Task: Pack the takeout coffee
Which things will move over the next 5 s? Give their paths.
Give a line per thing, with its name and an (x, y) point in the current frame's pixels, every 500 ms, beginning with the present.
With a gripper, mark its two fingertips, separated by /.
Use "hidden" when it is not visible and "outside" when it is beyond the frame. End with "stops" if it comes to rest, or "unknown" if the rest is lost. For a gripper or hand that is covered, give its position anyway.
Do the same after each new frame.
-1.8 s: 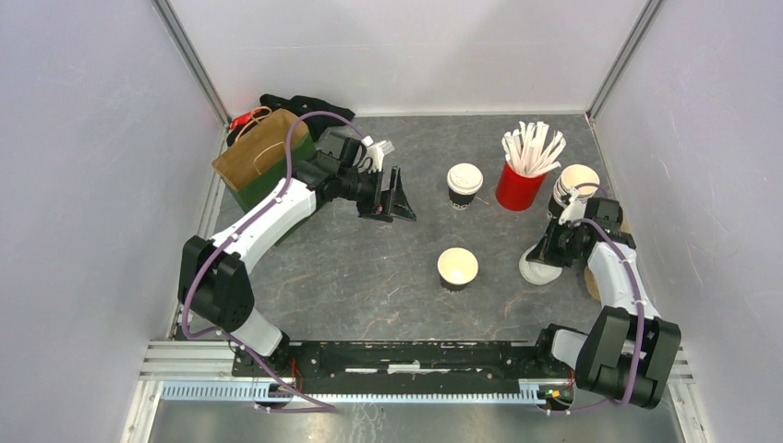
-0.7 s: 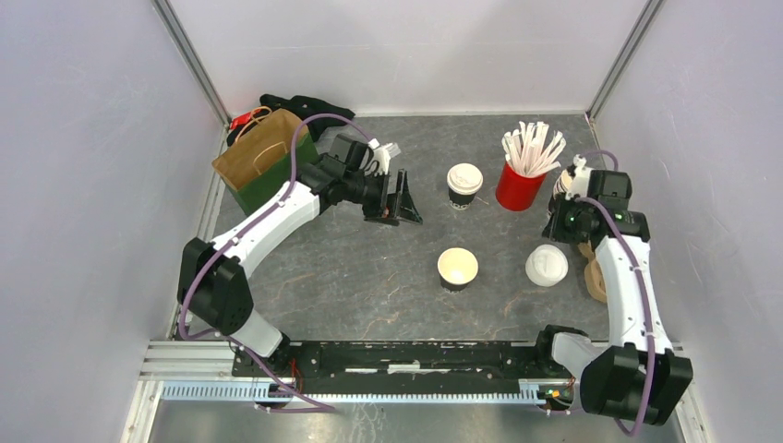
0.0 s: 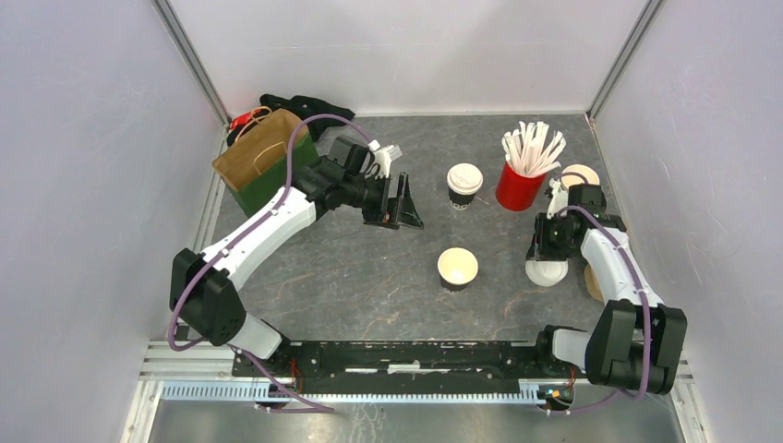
white cup lid: (547, 266) (547, 266) (548, 263) (545, 240) (495, 184) (456, 137) (457, 142) (445, 145) stops
robot's left gripper: (400, 227)/(422, 227) (400, 227)/(422, 227) (401, 224)/(424, 224) (406, 217)/(428, 216) (425, 170)/(442, 168) (429, 139)/(443, 134) (434, 143)/(447, 135) (431, 145)/(439, 136) (432, 145)/(438, 136) (435, 153)/(442, 144) (436, 157)/(445, 148)
robot's right gripper: (527, 256)/(535, 257) (530, 255)/(532, 256) (536, 254)/(536, 254) (530, 234)/(530, 234) (473, 179)/(473, 179) (460, 136)/(460, 136) (455, 138)/(455, 138) (452, 145)/(452, 145) stops

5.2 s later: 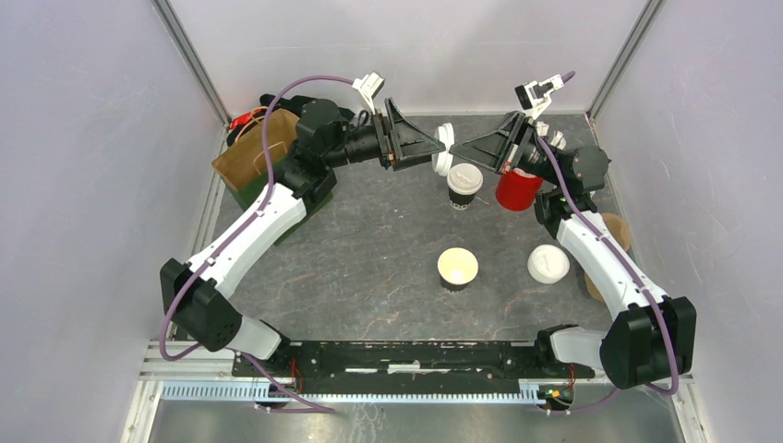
white cup lid: (444, 149) (444, 149) (440, 155) (436, 200) (453, 234) (456, 251) (456, 265) stops
robot's left gripper: (436, 156)/(445, 147) (439, 157)/(447, 149) (431, 162)/(444, 155) (420, 198)/(441, 196) (433, 237)/(460, 240) (454, 254)/(483, 264) (440, 257)/(469, 270) (443, 256)/(470, 269) (442, 255)/(471, 270) (443, 254)/(476, 271) (401, 242)/(430, 245)
robot's right gripper: (450, 148)/(450, 148) (450, 148)/(450, 148) (449, 154)/(448, 154) (480, 176)/(507, 169) (503, 214)/(538, 202) (522, 214)/(563, 200) (526, 213)/(569, 199) (528, 215)/(571, 201) (529, 215)/(572, 201) (529, 215)/(572, 201) (521, 220)/(561, 214)

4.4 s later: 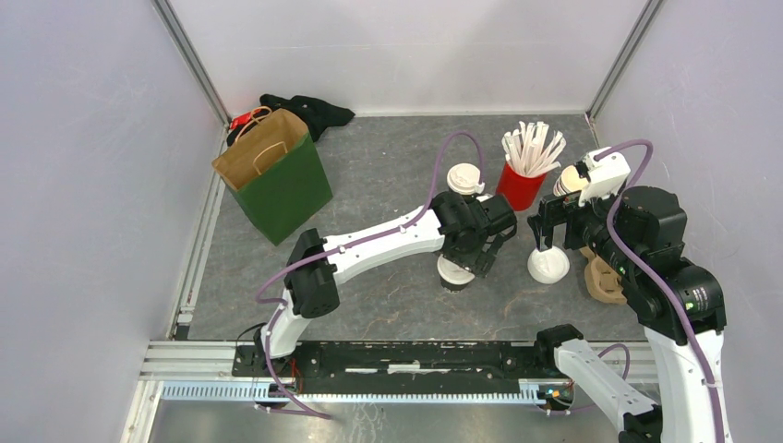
robot's left gripper: (442, 255)/(475, 272) (412, 244)/(444, 252) (424, 253)/(444, 249) (431, 258)/(447, 255) (430, 268)/(443, 265) (431, 267)/(446, 265) (438, 264)/(448, 262) (432, 254)/(453, 248) (432, 252)/(443, 248) (435, 259)/(445, 255) (437, 261)/(445, 259)
robot's right gripper: (529, 215)/(572, 201) (527, 212)/(570, 206) (475, 269)/(493, 266) (470, 260)/(484, 258) (470, 265)/(479, 264) (472, 258)/(487, 255) (473, 256)/(490, 253) (472, 262)/(488, 259) stops

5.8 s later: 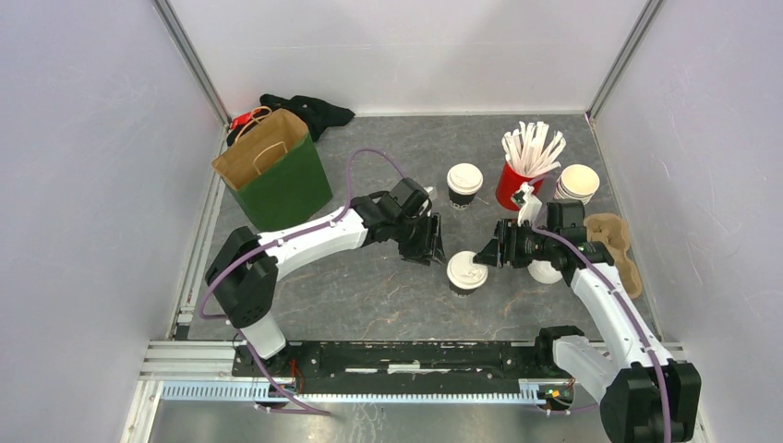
white cup lid: (467, 269) (469, 269) (469, 269) (470, 268) (470, 268) (470, 268) (470, 268) (470, 268) (469, 267) (472, 256) (482, 231)
black paper coffee cup: (466, 274) (468, 274) (469, 274) (470, 273) (470, 273) (470, 273) (470, 273) (470, 273) (469, 272) (472, 261) (482, 238)
robot's left gripper: (430, 263)/(445, 263) (431, 278)/(445, 277) (435, 276)/(449, 275) (438, 277)/(452, 276) (417, 302)/(429, 301) (436, 253)/(458, 254) (440, 249)/(465, 250) (407, 218)/(436, 219) (398, 223)/(428, 224) (395, 224)/(425, 223) (389, 218)/(421, 219)
robot's right gripper: (474, 258)/(490, 257) (474, 258)/(489, 256) (474, 263)/(487, 262) (474, 263)/(487, 262) (475, 262)/(488, 261) (474, 263)/(489, 261) (473, 254)/(497, 249) (466, 267)/(493, 250) (458, 277)/(484, 256) (456, 263)/(484, 246) (474, 231)/(504, 224)

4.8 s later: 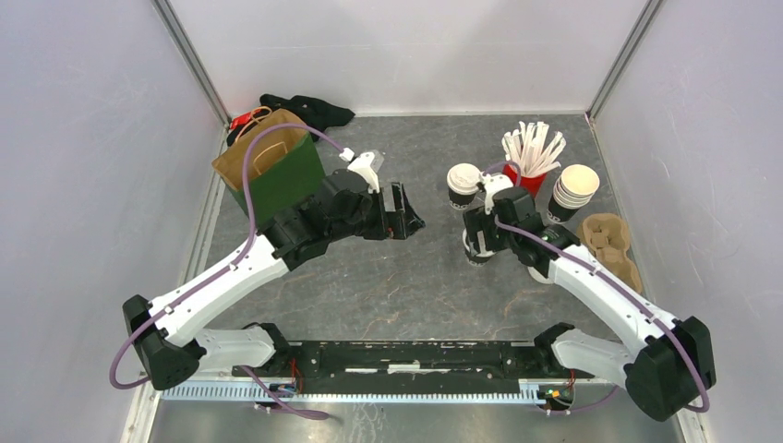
white cup lid: (480, 239) (486, 220) stops
black paper coffee cup: (480, 245) (484, 228) stops
robot's left gripper: (391, 223)/(422, 223) (388, 216)/(420, 217) (385, 217)/(417, 217) (381, 211)/(414, 211) (316, 154)/(355, 145) (250, 146)/(292, 134) (309, 113)/(347, 107) (395, 156)/(426, 173) (375, 147)/(409, 165) stops
robot's right gripper: (468, 240)/(498, 231) (474, 219)/(504, 214) (474, 219)/(507, 213) (475, 211)/(508, 203) (468, 228)/(498, 214) (485, 208)/(520, 196) (566, 199)/(608, 201) (597, 250)/(618, 257) (593, 254)/(601, 258) (595, 261)/(598, 263) (595, 261)/(598, 263)

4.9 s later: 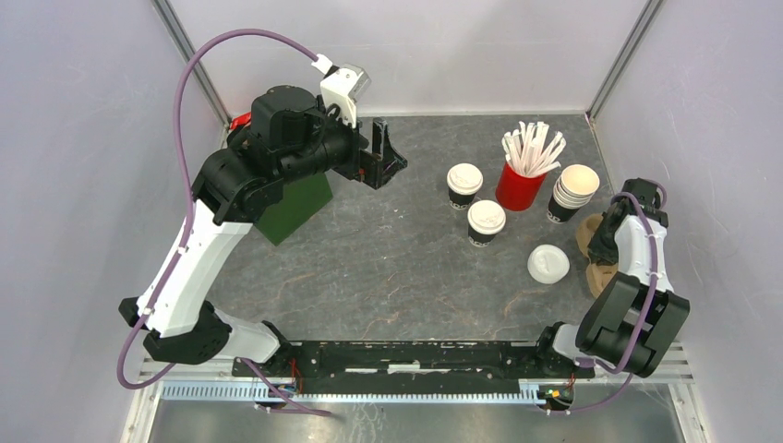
brown cardboard cup carrier: (604, 257) (603, 257) (601, 255) (599, 252) (560, 221) (501, 175) (447, 142) (417, 158) (410, 159) (412, 159) (418, 158)
robot's left gripper: (370, 143)/(405, 160) (371, 145)/(406, 162) (371, 146)/(406, 163) (373, 147)/(407, 165) (379, 153)/(412, 174) (387, 153)/(420, 175) (386, 147)/(407, 137) (388, 158)/(401, 148) (392, 149)/(392, 149) (379, 153)/(379, 153) (376, 146)/(376, 146)
robot's right gripper: (595, 261)/(598, 262) (594, 259)/(599, 262) (594, 259)/(598, 262) (603, 254)/(603, 254) (624, 256)/(624, 256) (593, 165)/(593, 165) (459, 173)/(459, 173) (438, 179)/(438, 179) (428, 186)/(431, 183) (468, 168)/(489, 166) (468, 173)/(470, 180)

